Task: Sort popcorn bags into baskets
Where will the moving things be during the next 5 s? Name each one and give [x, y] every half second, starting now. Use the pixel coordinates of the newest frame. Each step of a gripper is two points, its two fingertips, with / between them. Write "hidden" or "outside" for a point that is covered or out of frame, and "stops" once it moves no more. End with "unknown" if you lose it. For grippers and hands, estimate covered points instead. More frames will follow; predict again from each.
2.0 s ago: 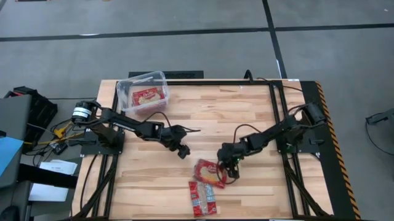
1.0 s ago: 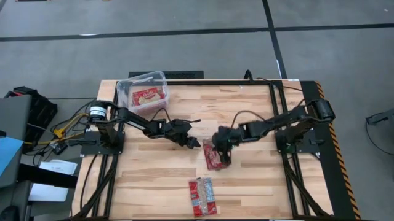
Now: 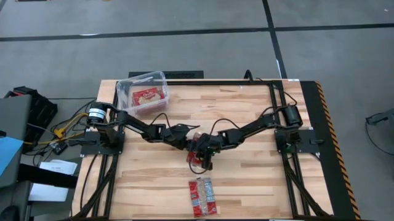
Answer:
red popcorn bag: [198, 150] [203, 150] [204, 149] [201, 150] [196, 143] [177, 115] [159, 87] [152, 85] [149, 90] [147, 94] [147, 94]
robot's left gripper: [193, 147]/[199, 149] [196, 146]/[196, 146] [198, 145]/[198, 145] [194, 145]/[199, 147] [195, 147]/[196, 147] [199, 139]/[199, 140] [162, 83]/[162, 84] [137, 74]/[137, 75] [142, 85]/[142, 86] [150, 92]/[150, 93] [148, 86]/[148, 92]
robot's right gripper: [196, 154]/[196, 154] [199, 151]/[199, 150] [214, 149]/[214, 149] [208, 157]/[208, 156] [207, 152]/[207, 152] [225, 133]/[225, 132] [232, 128]/[232, 127] [229, 134]/[229, 134] stops

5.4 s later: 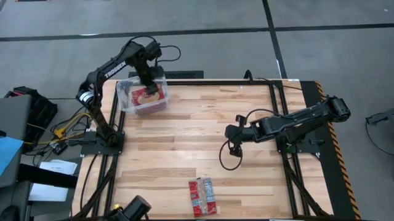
red and tan striped popcorn bag: [203, 197] [203, 197] [202, 196] [201, 189] [197, 173] [192, 158] [192, 154] [191, 150] [191, 151] [190, 151] [195, 148]
robot's left gripper: [151, 89]/[153, 94] [173, 135]/[173, 136] [177, 166]/[177, 166] [181, 163]/[181, 164] [175, 145]/[182, 151] [175, 149]/[182, 151] [177, 148]/[184, 149] [179, 147]/[185, 149] [184, 150]/[190, 152] [185, 150]/[190, 151] [185, 147]/[185, 147]
robot's right gripper: [227, 136]/[227, 136] [210, 157]/[210, 157] [202, 184]/[202, 184] [198, 168]/[198, 168] [195, 143]/[195, 143] [195, 144]/[195, 143] [189, 135]/[189, 135] [197, 143]/[198, 142] [200, 148]/[200, 148] [193, 147]/[193, 147] [194, 144]/[194, 144]

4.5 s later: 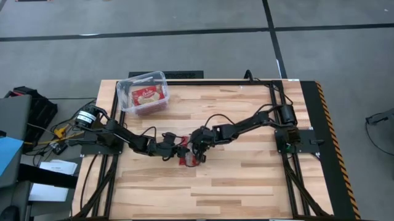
red and tan striped popcorn bag: [190, 151] [195, 148] [196, 146] [194, 146] [192, 146] [193, 146] [189, 133] [167, 104] [146, 85] [146, 91] [147, 94]
robot's left gripper: [185, 150]/[190, 151] [185, 147]/[185, 147] [189, 145]/[189, 145] [183, 148]/[189, 149] [187, 149]/[195, 149] [190, 150]/[191, 150] [192, 139]/[192, 139] [167, 104]/[167, 104] [141, 84]/[141, 84] [142, 92]/[142, 92] [145, 96]/[145, 96]
robot's right gripper: [193, 147]/[193, 147] [194, 144]/[194, 144] [205, 136]/[205, 135] [207, 146]/[207, 146] [201, 152]/[201, 151] [203, 146]/[203, 145] [219, 120]/[219, 119] [223, 114]/[224, 113] stops

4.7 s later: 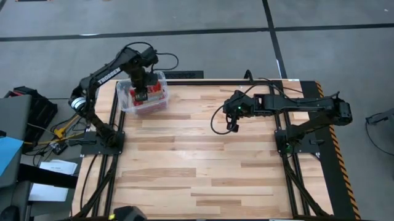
robot's left gripper: [144, 94]/[144, 95] [144, 94]/[144, 96] [138, 76]/[140, 83] [162, 68]/[164, 72] [162, 101]/[163, 103] [137, 103]/[137, 103] [151, 113]/[151, 113] [154, 117]/[154, 117] stops
robot's right gripper: [224, 112]/[224, 111] [224, 113]/[224, 111] [224, 109]/[224, 108] [217, 106]/[217, 105] [236, 102]/[236, 101] [253, 90]/[253, 89] [249, 102]/[249, 101] [247, 107]/[247, 107] [246, 110]/[246, 110] [246, 116]/[246, 116] [246, 116]/[246, 116]

